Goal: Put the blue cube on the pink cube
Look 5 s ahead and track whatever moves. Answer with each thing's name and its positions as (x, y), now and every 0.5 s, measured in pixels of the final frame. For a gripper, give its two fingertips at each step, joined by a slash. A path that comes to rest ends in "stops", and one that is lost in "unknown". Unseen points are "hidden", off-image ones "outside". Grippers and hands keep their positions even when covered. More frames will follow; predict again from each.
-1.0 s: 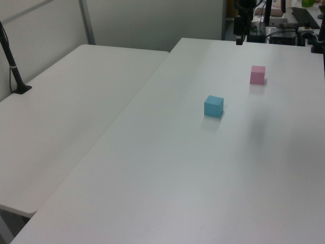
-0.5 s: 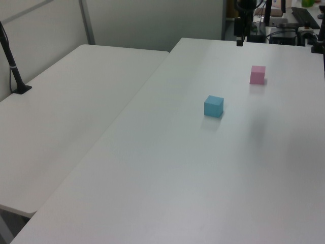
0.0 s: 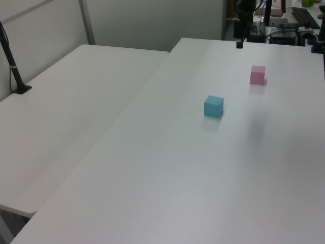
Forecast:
blue cube: (214, 106) (214, 106) (214, 106) (214, 106) (214, 106) (218, 97) (238, 69) (252, 63) (256, 63) stops
gripper: (246, 40)/(240, 49) (238, 57)/(232, 67) (228, 87)/(222, 98) (223, 97)/(217, 108) (219, 104)/(213, 113) (223, 93)/(219, 99) (243, 66)/(241, 72) (258, 59)/(257, 65) (259, 59)/(257, 67) (260, 44)/(257, 54) (248, 33)/(244, 43)

